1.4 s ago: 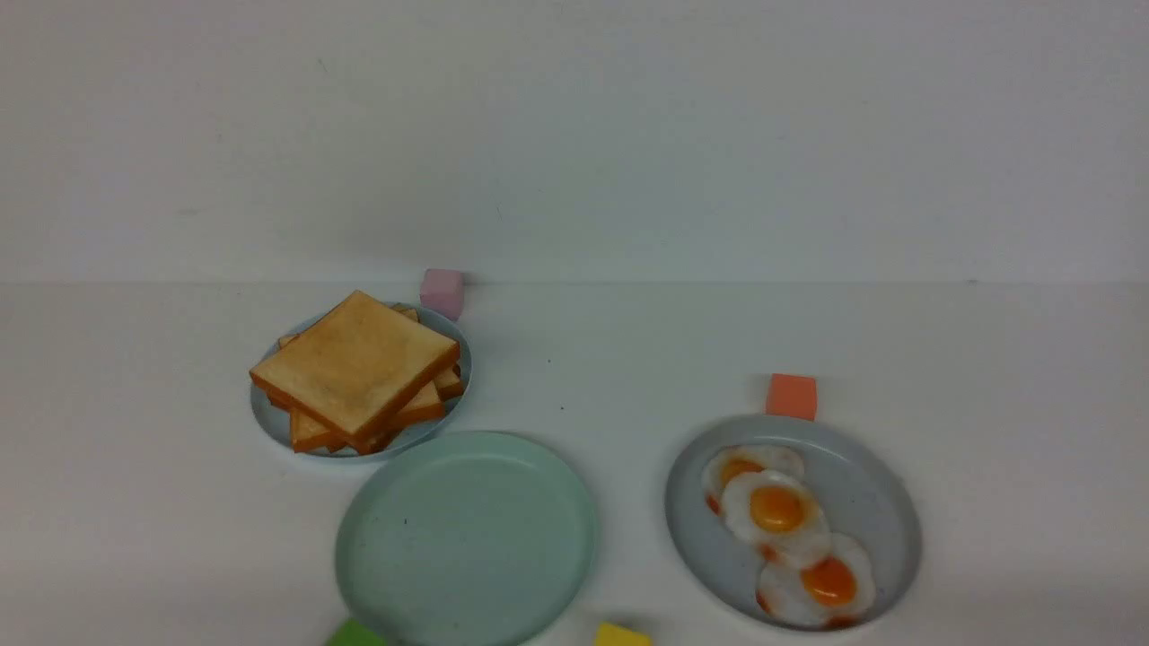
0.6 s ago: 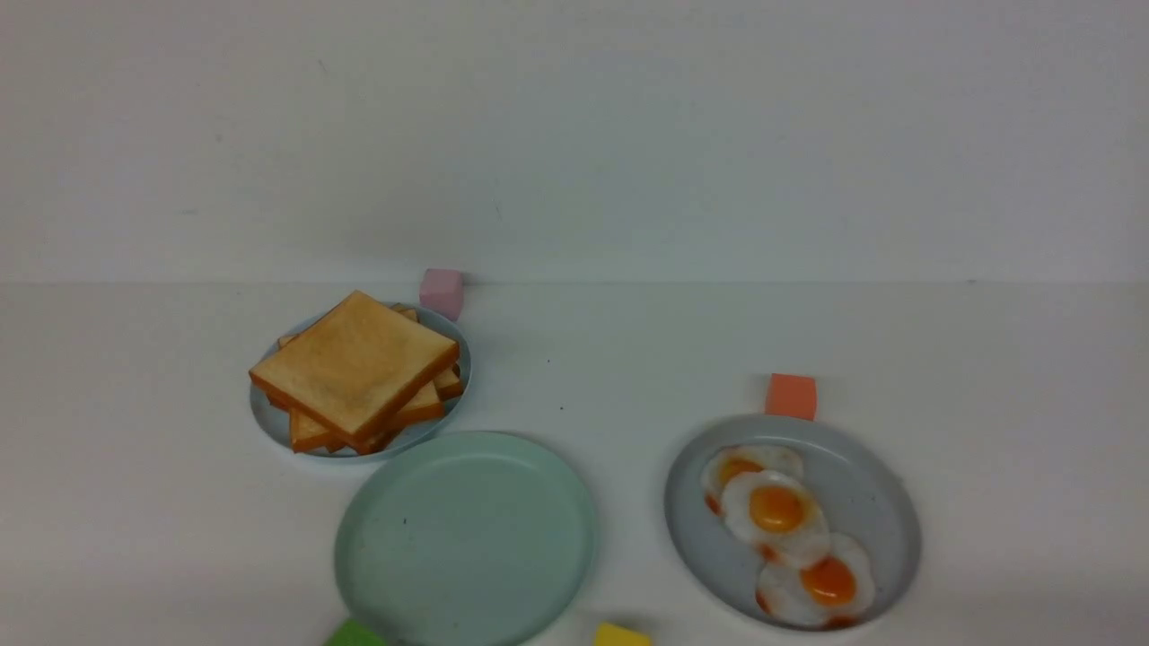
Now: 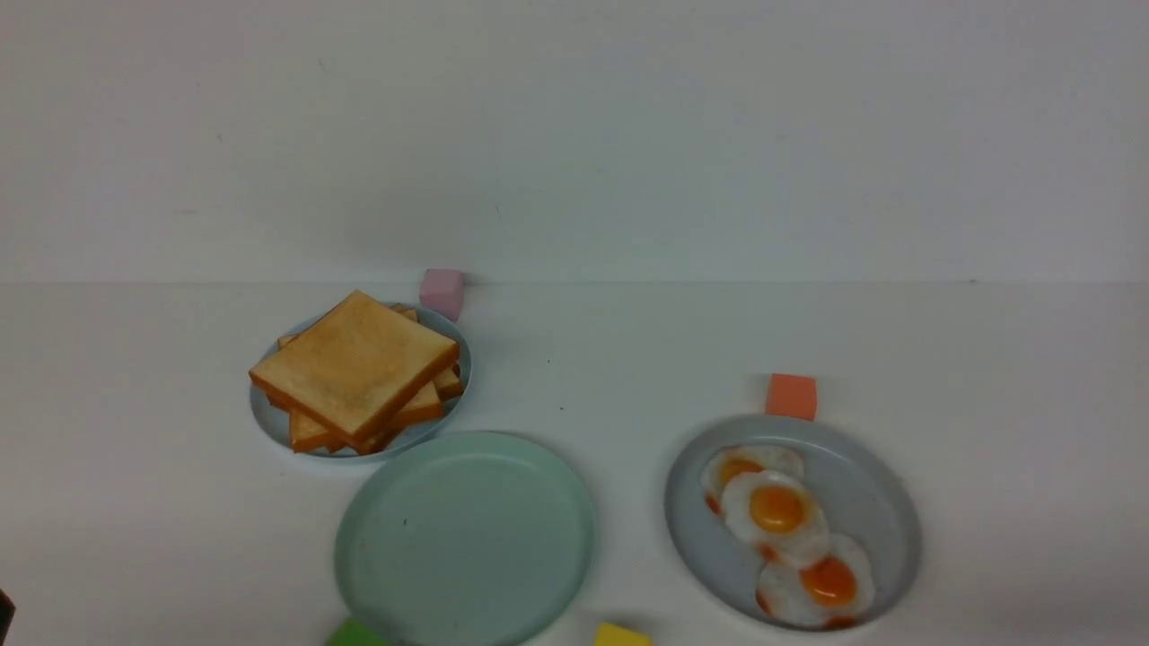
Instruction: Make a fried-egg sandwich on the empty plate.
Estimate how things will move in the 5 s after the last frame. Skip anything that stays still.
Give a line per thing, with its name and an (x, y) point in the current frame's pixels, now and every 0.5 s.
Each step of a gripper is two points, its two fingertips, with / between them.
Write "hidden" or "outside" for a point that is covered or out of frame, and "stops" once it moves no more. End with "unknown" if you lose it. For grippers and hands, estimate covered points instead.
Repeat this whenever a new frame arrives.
slice of toast: (354, 368) (354, 368) (354, 368) (354, 368) (354, 368) (354, 368) (358, 358) (394, 369) (467, 425) (465, 517) (469, 551)
robot's left gripper: outside outside outside/(22, 334) (215, 381)/(250, 358) (206, 360)/(254, 330) (232, 369)/(272, 336) (261, 375)/(288, 350) (273, 327)/(275, 326) (359, 441)/(360, 439) (366, 534)/(372, 529) (344, 505)/(408, 467)
robot's right gripper: outside outside outside outside (1099, 514)/(1136, 515) (1093, 558)/(1129, 556) (1092, 564)/(1128, 562) (1091, 573)/(1127, 571) (1102, 577)/(1140, 574) (1105, 577)/(1143, 573) (986, 509)/(1062, 516)

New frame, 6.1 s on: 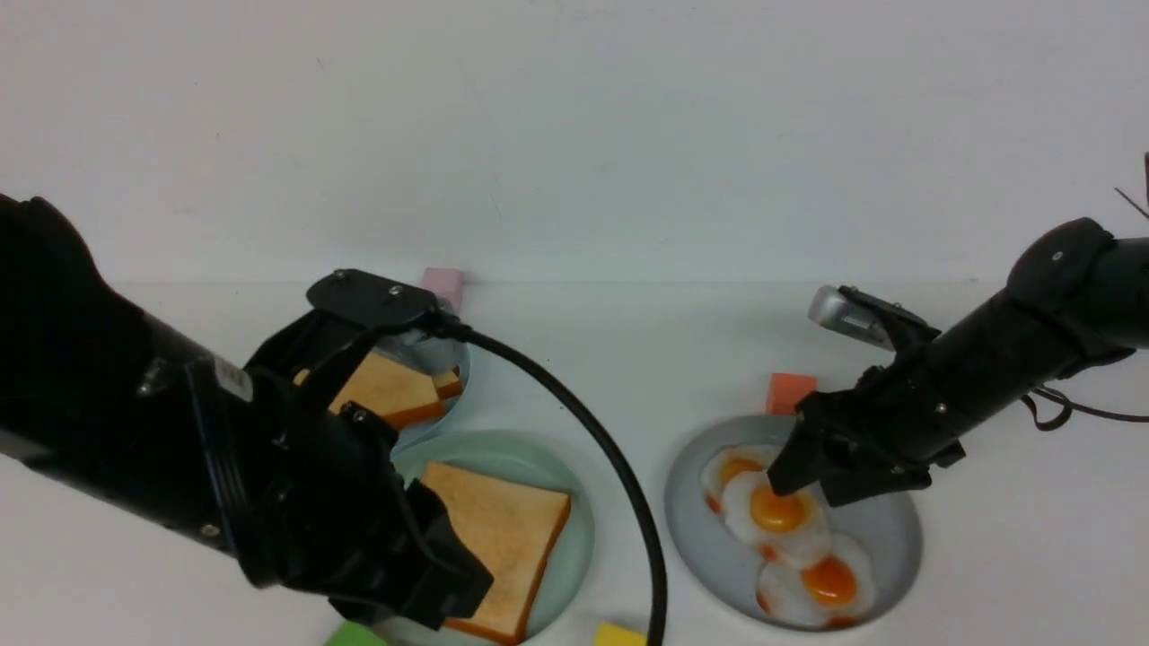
slice of toast: (359, 379) (359, 379) (359, 379) (359, 379) (359, 379) (359, 379) (359, 379) (359, 379) (359, 379) (349, 374) (397, 424)
fried egg: (776, 517) (776, 517) (765, 519) (641, 525) (516, 532) (469, 536) stops
robot's left gripper: (455, 576)/(479, 594) (448, 576)/(475, 594) (434, 584)/(463, 603) (326, 538)/(361, 557) (113, 619)/(160, 633) (72, 607)/(126, 610) (176, 455)/(225, 454) (226, 403)/(271, 378) (280, 401)/(323, 374) (304, 412)/(318, 402) (289, 368)/(300, 365)
robot's right gripper: (775, 486)/(823, 495) (792, 481)/(826, 491) (786, 503)/(800, 510) (737, 456)/(744, 459) (480, 502)/(490, 505) (477, 472)/(532, 477) (684, 438)/(768, 391) outside/(807, 606) outside/(801, 622) outside/(801, 623) outside/(815, 639)

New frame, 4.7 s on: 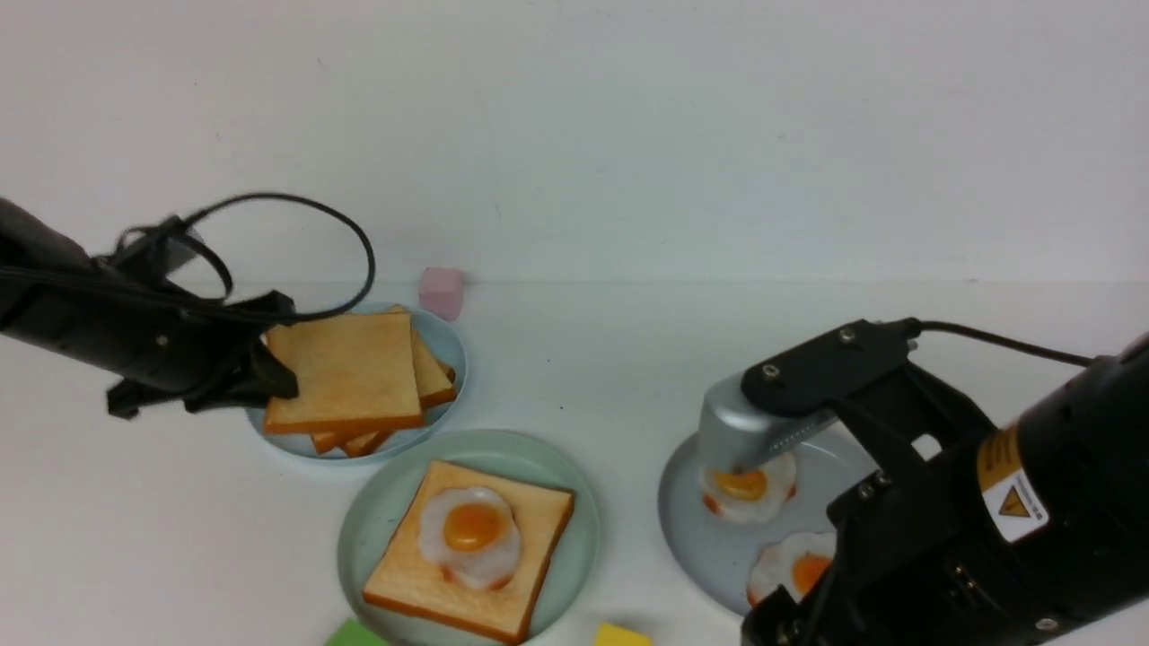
slice of toast: (343, 371) (433, 459) (440, 489) (447, 519) (449, 529) stops
robot's left gripper: (283, 392)/(293, 386) (360, 466)/(370, 465) (384, 527)/(394, 526) (330, 502)/(389, 495) (279, 388)/(326, 383) outside outside outside outside outside outside
robot's right gripper: outside/(811, 635) outside/(820, 644) outside outside/(835, 634) (1075, 472)/(1075, 472) outside outside stops

